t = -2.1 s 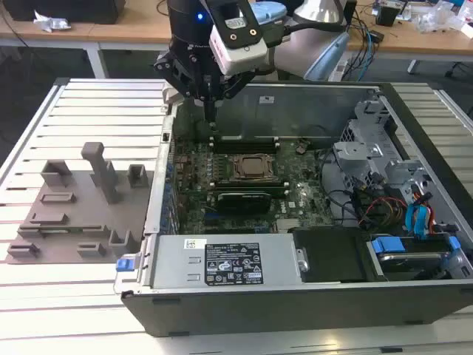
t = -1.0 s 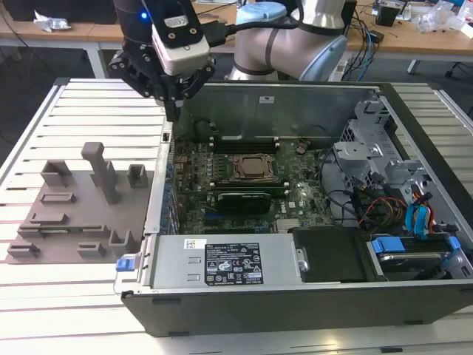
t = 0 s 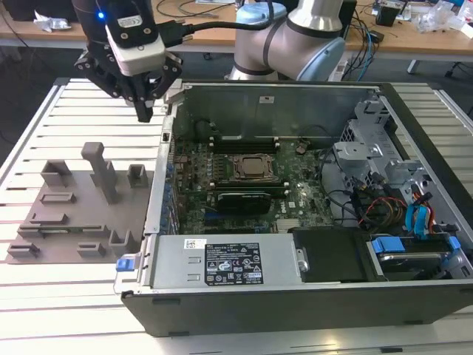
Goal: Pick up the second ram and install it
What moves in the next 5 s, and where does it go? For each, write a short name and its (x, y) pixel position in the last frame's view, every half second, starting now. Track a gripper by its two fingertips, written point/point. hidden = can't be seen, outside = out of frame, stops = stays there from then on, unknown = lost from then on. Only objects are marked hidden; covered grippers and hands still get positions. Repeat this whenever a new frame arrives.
gripper: (145, 119)/(145, 119) (134, 119)/(134, 119) (116, 120)/(115, 120) (104, 121)/(104, 121) (90, 122)/(89, 122) (78, 123)/(78, 123) (66, 124)/(66, 124) (55, 130)/(55, 130) (45, 137)/(45, 137) (37, 142)/(37, 142) (31, 146)/(31, 146)

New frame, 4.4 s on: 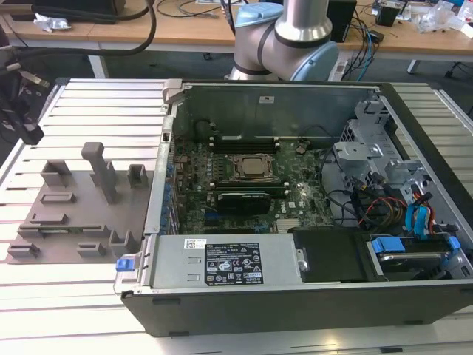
gripper: (39, 141)/(38, 141) (32, 145)/(32, 145) (30, 153)/(29, 153) (30, 157)/(29, 157) (30, 157)/(30, 157) (30, 157)/(29, 157) stops

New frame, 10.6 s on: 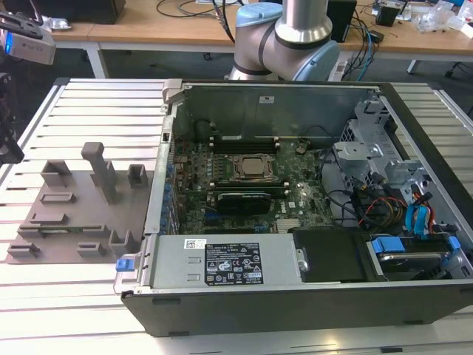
gripper: (19, 160)/(19, 160) (22, 154)/(16, 165) (23, 155)/(18, 166) (26, 158)/(20, 169) (28, 161)/(23, 172) (30, 164)/(25, 175) (32, 167)/(27, 178) (34, 170)/(29, 180) (35, 172)/(31, 182) (37, 174)/(32, 185) (39, 177)/(35, 188)

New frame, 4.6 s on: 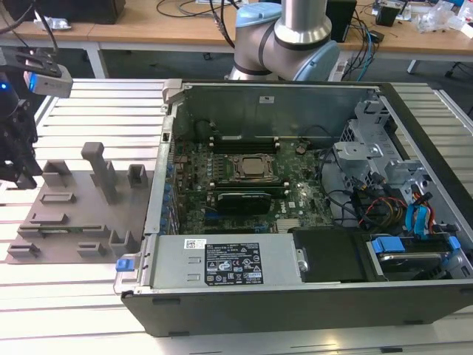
gripper: (38, 175)/(33, 186) (39, 178)/(35, 189) (41, 180)/(36, 190) (42, 182)/(38, 193) (44, 185)/(40, 196) (46, 188)/(42, 198) (49, 192)/(45, 202) (50, 195)/(47, 205) (50, 205)/(46, 215) (53, 209)/(49, 219) (56, 212)/(52, 223)

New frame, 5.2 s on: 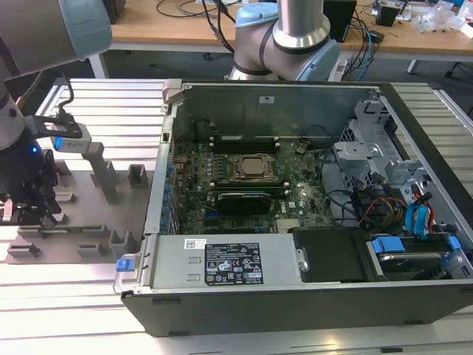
green RAM stick: (62, 230) (62, 230) (62, 230) (62, 230) (62, 229) (60, 228) (59, 227) (58, 225) (55, 222) (52, 216) (49, 213)
gripper: (56, 213)/(53, 224) (58, 216)/(55, 226) (63, 221)/(60, 231) (66, 225)/(63, 235) (65, 229)/(64, 230) (65, 229)/(64, 230) (64, 227)/(63, 229) (61, 224)/(61, 225) (57, 219)/(57, 220) (54, 214)/(53, 215) (52, 211)/(51, 212)

